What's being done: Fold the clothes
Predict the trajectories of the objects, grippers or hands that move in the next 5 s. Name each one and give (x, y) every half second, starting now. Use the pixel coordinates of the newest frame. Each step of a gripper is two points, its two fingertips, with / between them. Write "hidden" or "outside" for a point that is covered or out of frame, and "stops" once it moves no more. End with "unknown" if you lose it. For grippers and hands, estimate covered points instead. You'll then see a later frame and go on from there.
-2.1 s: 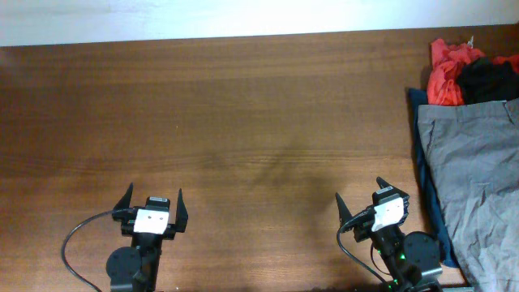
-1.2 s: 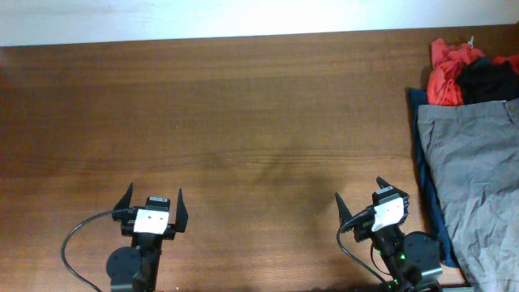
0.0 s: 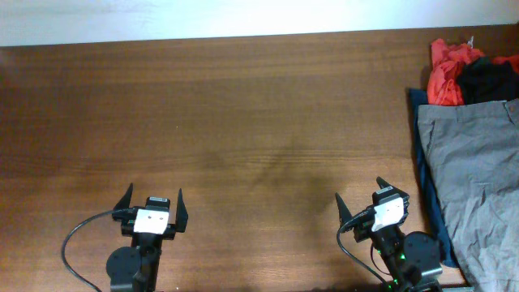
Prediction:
grey shorts: (482, 188) (482, 188) (482, 188) (482, 188) (482, 188) (482, 188) (482, 188) (482, 188) (482, 188) (482, 188) (467, 172)
robot's left gripper: (134, 185)/(179, 190) (134, 185)/(179, 190) (134, 185)/(179, 190) (131, 182)/(177, 187) (145, 180)/(189, 190) (129, 158)/(178, 166) (145, 112)/(188, 118) (161, 110)/(199, 118) (165, 112)/(202, 117) stops
robot's right gripper: (337, 194)/(377, 179) (337, 194)/(377, 179) (337, 194)/(377, 179) (337, 194)/(377, 179) (332, 195)/(370, 176) (335, 182)/(373, 168) (318, 142)/(355, 137) (416, 113)/(446, 134) (411, 136)/(434, 147) (440, 140)/(440, 140) (397, 109)/(398, 109)

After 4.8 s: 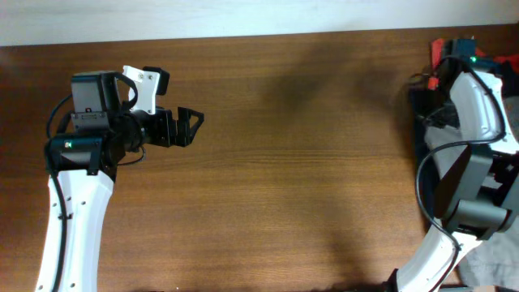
grey shorts: (483, 187) (442, 150) (349, 179) (308, 176) (296, 175) (295, 174) (266, 162) (209, 151) (209, 151) (209, 151) (213, 147)
robot's left gripper: (165, 112)/(202, 117) (163, 111)/(200, 116) (104, 106)/(149, 106) (122, 115)/(149, 114) (253, 113)/(253, 113) (254, 135)/(254, 135) (204, 124)/(204, 124) (164, 132)/(164, 132) (154, 107)/(161, 106) (154, 111)/(162, 111) (154, 116)/(162, 115)
robot's right gripper: (428, 123)/(428, 123) (350, 94)/(350, 94) (216, 155)/(226, 141) (276, 113)/(300, 106) (349, 116)/(356, 117) (350, 124)/(357, 125) (350, 126)/(357, 127) (302, 116)/(314, 116) (282, 127)/(299, 131) (287, 132)/(301, 137) (305, 98)/(305, 98)

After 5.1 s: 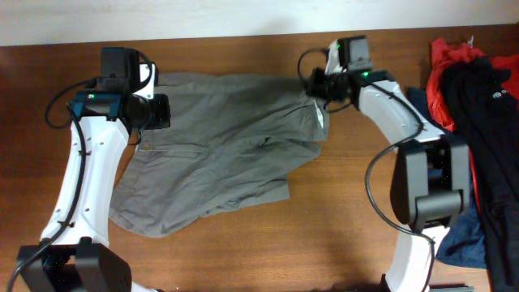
grey shorts: (213, 147) (217, 143) (217, 142) (217, 142) (217, 142) (221, 145) (232, 151) (244, 155) (251, 157) stops
robot's left gripper: (154, 115)/(162, 114) (150, 118)/(167, 117) (138, 122)/(167, 119) (124, 133)/(162, 130) (124, 131)/(163, 128) (125, 130)/(164, 127) (125, 129)/(165, 126) (129, 159)/(169, 155) (136, 207)/(176, 196) (159, 253)/(185, 233) (170, 235)/(175, 230)
robot's right gripper: (307, 79)/(307, 79) (302, 51)/(323, 56) (331, 118)/(353, 123) (292, 198)/(311, 193) (285, 199)/(302, 191) (285, 199)/(288, 197) (346, 212)/(347, 212) (347, 223)/(363, 219) (324, 201)/(354, 201) (320, 199)/(348, 202) (320, 198)/(348, 200)

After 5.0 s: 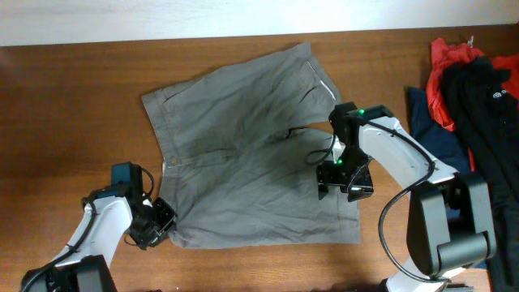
grey shorts: (251, 157) (251, 157) (251, 156) (252, 148) (257, 136) (267, 146) (267, 142) (273, 145) (278, 154) (280, 158) (280, 158)
robot's left gripper: (170, 235)/(175, 230) (174, 233)/(180, 227) (173, 232)/(180, 225) (179, 226)/(182, 223) (185, 210)/(185, 209) (187, 230)/(188, 229) (186, 205)/(187, 205) (183, 205)/(209, 207) (221, 215)/(242, 230) (262, 231)/(278, 254) (267, 250)/(279, 277)
robot's right gripper: (320, 198)/(348, 200) (343, 210)/(368, 223) (347, 238)/(352, 241) (369, 208)/(369, 208) (390, 161)/(390, 161) (398, 129)/(398, 129) (394, 127)/(394, 127) (395, 126)/(396, 127) (402, 126)/(402, 126) stops

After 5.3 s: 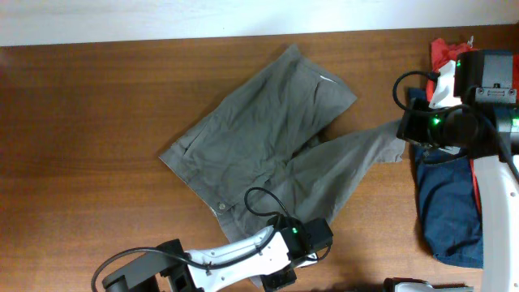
grey shorts: (280, 158) (282, 156) (281, 138) (272, 130) (266, 130) (266, 133) (271, 138) (281, 143) (277, 146) (255, 146) (255, 146)
robot's left gripper: (263, 258)/(272, 283) (271, 261)/(271, 261) (242, 223)/(242, 223) (193, 181)/(193, 181) (179, 165)/(179, 165) (143, 164)/(172, 164) (189, 174)/(212, 172) (202, 194)/(217, 192) (183, 173)/(193, 171) (145, 116)/(156, 112) (185, 151)/(210, 144)
robot's right gripper: (402, 126)/(402, 126) (402, 125)/(403, 125) (399, 105)/(399, 105) (342, 39)/(342, 39) (315, 49)/(316, 49) (318, 77)/(335, 80) (336, 133)/(337, 133) (319, 154)/(322, 155) (317, 113)/(326, 113) (326, 134)/(333, 134) (332, 133)/(344, 131)

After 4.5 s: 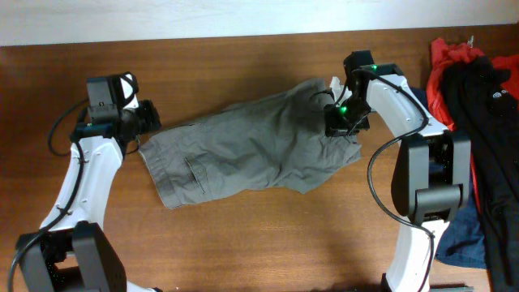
grey shorts: (255, 146) (255, 146) (274, 148) (290, 152) (287, 156) (278, 157) (282, 157) stops
robot's left gripper: (145, 116)/(156, 112) (185, 151)/(210, 144) (184, 154)/(209, 147) (192, 153)/(219, 146) (185, 143)/(210, 135) (174, 156)/(200, 146) stops
robot's right gripper: (326, 134)/(333, 134) (332, 133)/(344, 131) (366, 143)/(366, 143) (372, 153)/(372, 153) (373, 163)/(375, 163) (328, 161)/(328, 161) (382, 153)/(394, 154) (348, 101)/(363, 102) (344, 103)/(345, 103) (354, 96)/(367, 95) (338, 99)/(354, 97)

